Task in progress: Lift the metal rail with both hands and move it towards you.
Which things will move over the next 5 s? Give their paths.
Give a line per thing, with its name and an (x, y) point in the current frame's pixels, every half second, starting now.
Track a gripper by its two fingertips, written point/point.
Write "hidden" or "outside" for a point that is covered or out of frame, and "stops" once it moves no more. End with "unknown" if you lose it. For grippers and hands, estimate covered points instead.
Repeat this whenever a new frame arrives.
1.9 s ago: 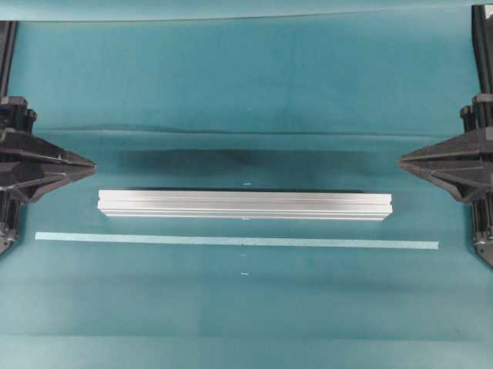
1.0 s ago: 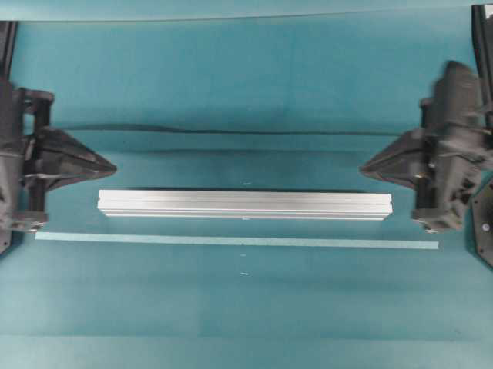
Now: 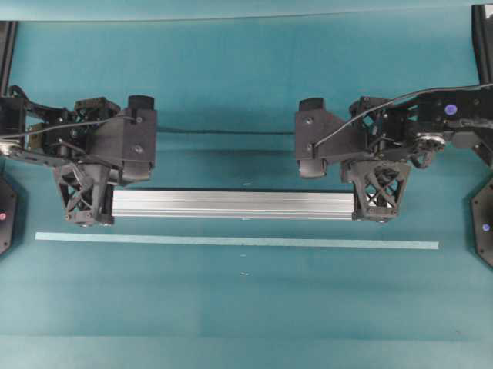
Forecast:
silver metal rail: (245, 204) (245, 204) (245, 204) (245, 204) (245, 204) (245, 204) (245, 205) (245, 205) (246, 198) (245, 182) (245, 167)
robot's left gripper: (153, 181)/(153, 183) (153, 163)/(148, 216) (155, 175)/(150, 228) (163, 175)/(161, 225) (166, 183)/(163, 231) (171, 184)/(169, 231) (171, 202)/(170, 218) (171, 203)/(169, 218) (168, 196)/(167, 212) (154, 171)/(153, 190) (136, 156)/(135, 177)
robot's right gripper: (338, 185)/(338, 181) (340, 213)/(338, 162) (335, 221)/(334, 171) (337, 229)/(336, 180) (331, 233)/(330, 187) (329, 235)/(329, 190) (328, 222)/(328, 203) (328, 222)/(329, 205) (335, 215)/(335, 198) (359, 196)/(359, 175) (377, 186)/(379, 162)

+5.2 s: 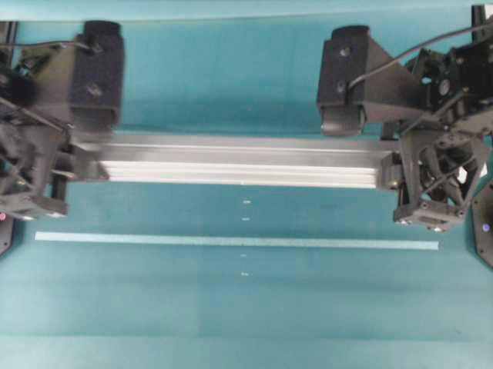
silver metal rail: (245, 161) (244, 158) (245, 166) (246, 187) (245, 203) (245, 211) (245, 219) (245, 224) stops
robot's left gripper: (125, 151)/(124, 174) (126, 150)/(125, 174) (127, 152)/(126, 175) (140, 182)/(139, 201) (160, 201)/(159, 218) (161, 209)/(160, 225) (165, 218)/(164, 233) (165, 221)/(164, 236) (169, 221)/(168, 237) (169, 214)/(168, 245) (169, 209)/(167, 251)
robot's right gripper: (374, 190)/(375, 165) (375, 189)/(377, 164) (376, 190)/(377, 165) (356, 209)/(358, 188) (338, 221)/(340, 202) (332, 228)/(333, 210) (331, 238)/(332, 221) (330, 242)/(331, 224) (329, 241)/(330, 224) (329, 240)/(330, 223) (328, 252)/(333, 207)

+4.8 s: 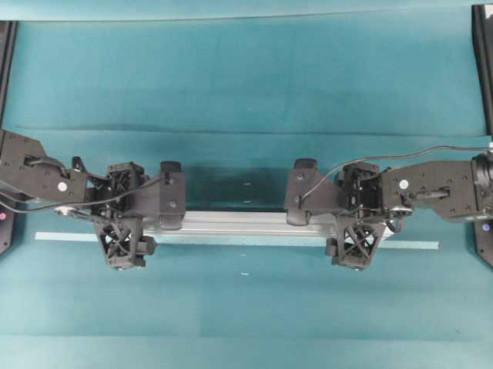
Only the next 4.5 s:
robot's left gripper: (169, 209)/(167, 251) (169, 207)/(167, 250) (155, 189)/(152, 237) (133, 169)/(129, 224) (112, 158)/(106, 215) (97, 144)/(88, 205) stops
robot's right gripper: (328, 252)/(333, 207) (325, 251)/(330, 205) (320, 231)/(327, 181) (342, 217)/(346, 162) (385, 204)/(385, 143) (416, 198)/(413, 134) stops

